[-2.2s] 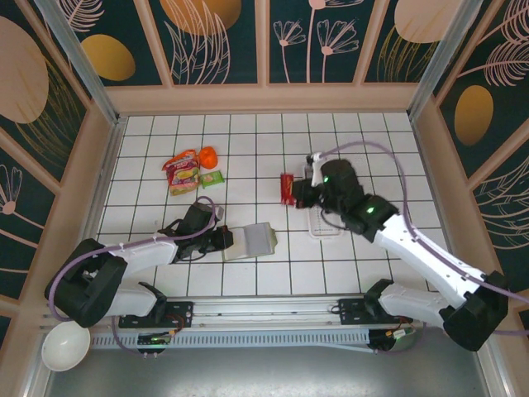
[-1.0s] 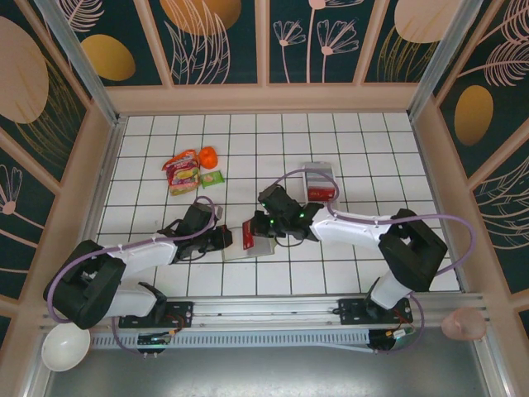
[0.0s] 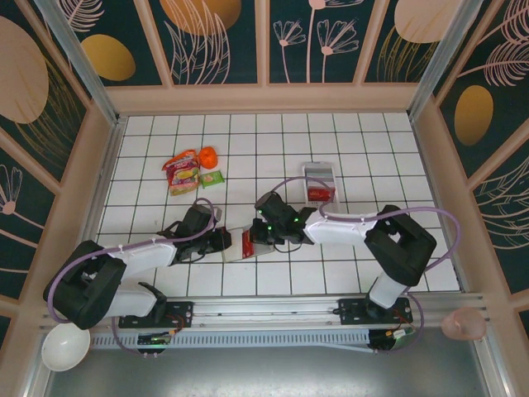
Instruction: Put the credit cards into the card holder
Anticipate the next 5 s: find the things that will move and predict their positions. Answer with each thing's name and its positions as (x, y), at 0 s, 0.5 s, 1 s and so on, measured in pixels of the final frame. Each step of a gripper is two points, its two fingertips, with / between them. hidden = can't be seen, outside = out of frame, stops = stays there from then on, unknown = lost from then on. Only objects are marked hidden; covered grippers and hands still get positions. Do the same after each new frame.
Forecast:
red credit card: (250, 243) (248, 243) (247, 242) (245, 241) (242, 242) (239, 244) stops
robot's left gripper: (230, 240)/(230, 240) (230, 240)/(230, 240) (229, 241)/(229, 241) (229, 241)/(229, 241) (227, 239)/(228, 239) (219, 241)/(223, 239) (218, 246)/(221, 245) (219, 245)/(221, 245) (220, 240)/(222, 240) (220, 235)/(221, 235) (228, 236)/(229, 236)
robot's right gripper: (252, 237)/(253, 238) (252, 237)/(252, 237) (252, 235)/(252, 235) (249, 236)/(249, 236) (245, 236)/(247, 236) (246, 238)/(249, 239) (242, 240)/(245, 240) (236, 243)/(241, 242) (237, 240)/(245, 240) (240, 237)/(243, 237) (242, 239)/(242, 239)

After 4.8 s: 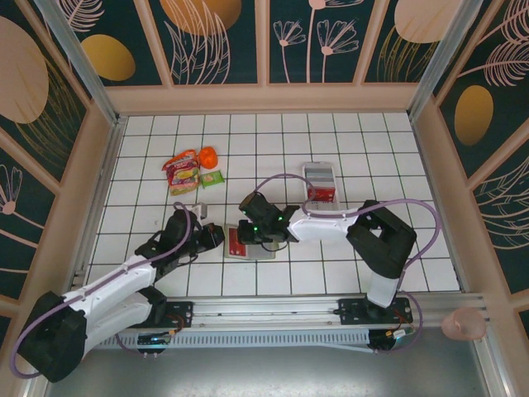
robot's left gripper: (223, 232)/(224, 232) (230, 241)/(230, 241) (229, 246)/(230, 246) stops
robot's right gripper: (240, 237)/(242, 237) (242, 241)/(243, 241) (244, 238)/(255, 238) (249, 244)/(262, 244) (237, 243)/(251, 244) (230, 241)/(242, 242) (223, 232)/(234, 234) (223, 209)/(238, 211) (249, 242)/(266, 245) (248, 249)/(264, 252) (236, 245)/(251, 248)

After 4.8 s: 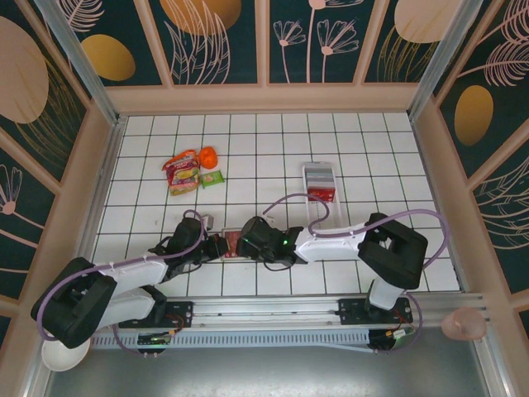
robot's left gripper: (227, 245)/(227, 245) (225, 246)/(226, 246) (217, 240)/(217, 240) (219, 226)/(219, 225) (225, 224)/(226, 224) (222, 231)/(222, 231) (219, 234)/(219, 233) (224, 227)/(224, 227) (224, 242)/(224, 242) stops
robot's right gripper: (242, 248)/(257, 251) (228, 240)/(242, 244) (231, 240)/(239, 244) (234, 243)/(236, 245) (233, 244)/(235, 245) (230, 241)/(235, 243) (235, 241)/(240, 242) (229, 250)/(230, 250) (231, 250)/(232, 250) (270, 187)/(271, 186) (313, 188)/(322, 169)

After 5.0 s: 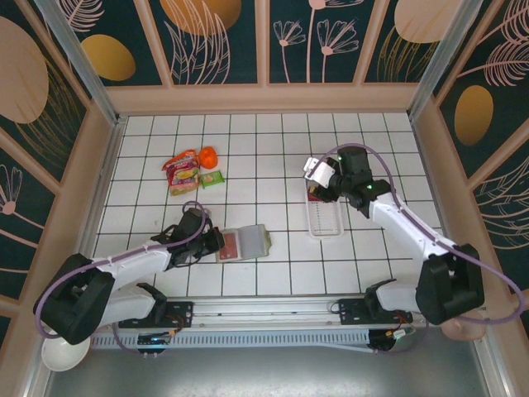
robot's right gripper: (313, 187)/(322, 168) (320, 197)/(324, 173) (318, 191)/(319, 171) (319, 185)/(320, 177) (320, 184)/(320, 182) (320, 185)/(320, 182) (320, 182)/(320, 176) (319, 189)/(320, 166) (319, 191)/(319, 167) (319, 189)/(319, 166) (319, 184)/(319, 172)

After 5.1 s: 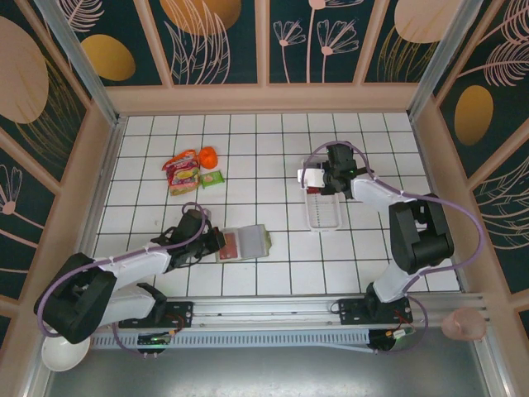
white plastic tray with cards: (321, 194) (321, 194) (321, 194) (321, 194) (321, 194) (321, 194) (321, 193) (321, 192) (321, 191) (320, 184) (319, 179)

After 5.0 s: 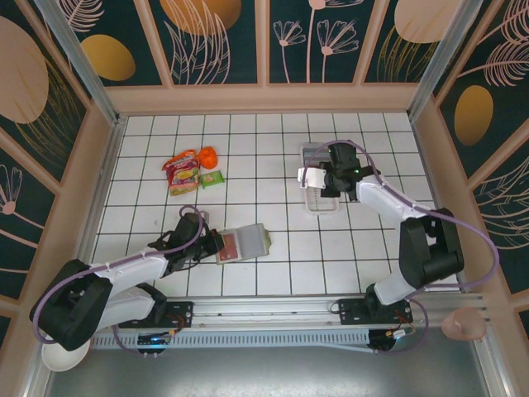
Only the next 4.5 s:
red credit card: hidden hidden hidden (262, 224) (301, 205) (332, 191) (333, 199) (332, 199) (331, 199) (322, 200)
robot's right gripper: (318, 180)/(318, 180) (286, 184)/(287, 184) (259, 235)/(259, 235) (257, 227)/(257, 227) (333, 174)/(333, 174) (333, 190)/(334, 190) (336, 193)/(342, 194) (330, 193)/(350, 194) (334, 196)/(349, 196) (338, 192)/(349, 191)

